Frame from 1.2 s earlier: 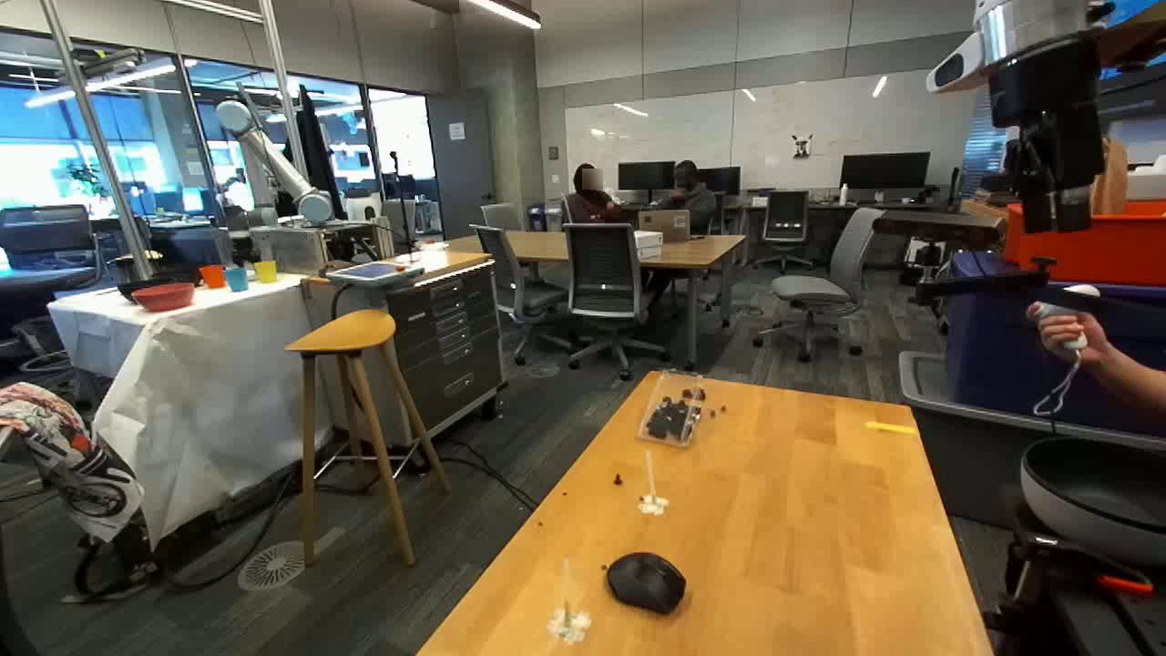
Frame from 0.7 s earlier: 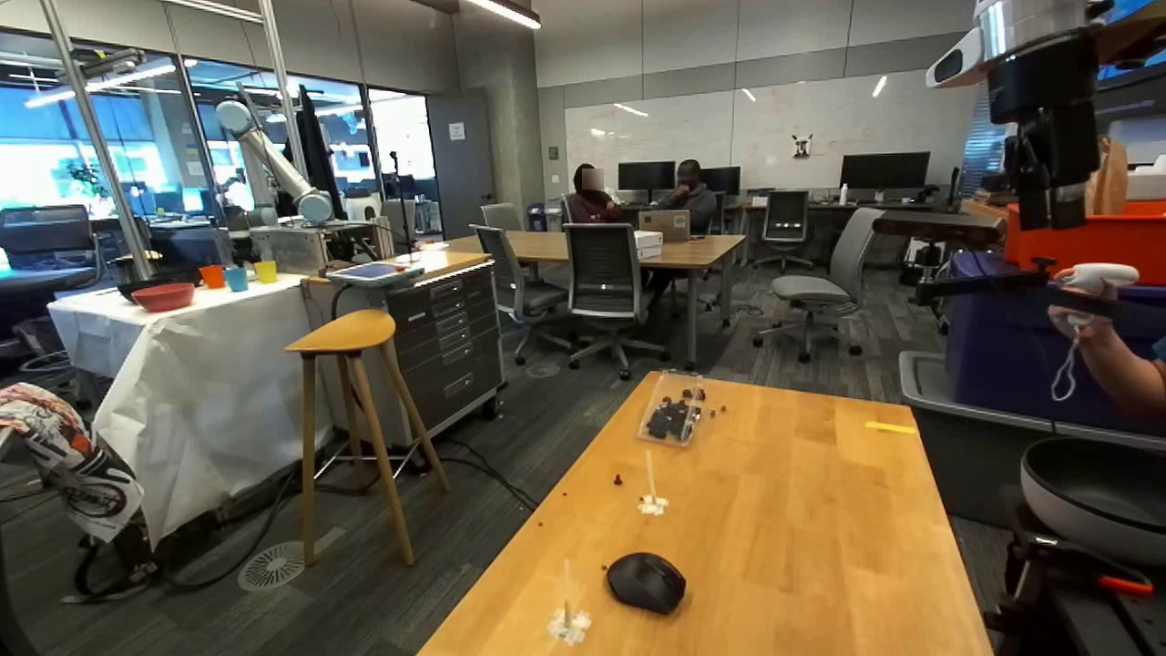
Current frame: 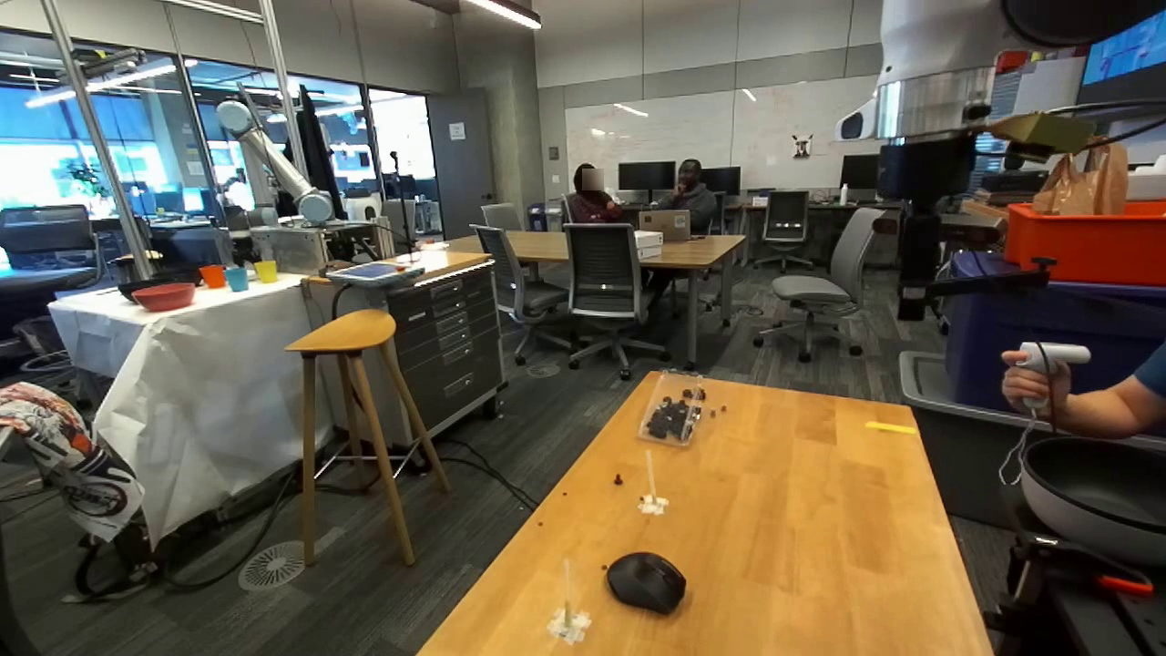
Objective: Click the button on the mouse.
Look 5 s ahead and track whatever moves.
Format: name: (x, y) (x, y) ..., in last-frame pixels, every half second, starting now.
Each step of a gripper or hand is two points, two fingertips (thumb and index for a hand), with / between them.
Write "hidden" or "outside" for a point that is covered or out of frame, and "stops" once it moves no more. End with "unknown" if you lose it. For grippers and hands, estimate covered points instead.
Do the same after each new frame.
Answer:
operator's hand: (1022, 352)/(1004, 357) (1003, 398)/(984, 402) (984, 444)/(964, 447) (965, 488)/(946, 491) (971, 506)/(951, 514) (982, 521)/(958, 530) (980, 516)/(953, 522) (1001, 468)/(975, 474) (1016, 395)/(992, 402) (1019, 366)/(995, 375) (1020, 346)/(996, 357)
gripper: (909, 295)/(912, 317) (864, 393)/(863, 407) (796, 438)/(795, 438) (746, 496)/(746, 497) (701, 533)/(701, 533) (675, 551)/(675, 552) (670, 556)/(670, 557) (671, 557)/(671, 557) (694, 531)/(693, 531) (745, 460)/(744, 461) (755, 385)/(754, 387)

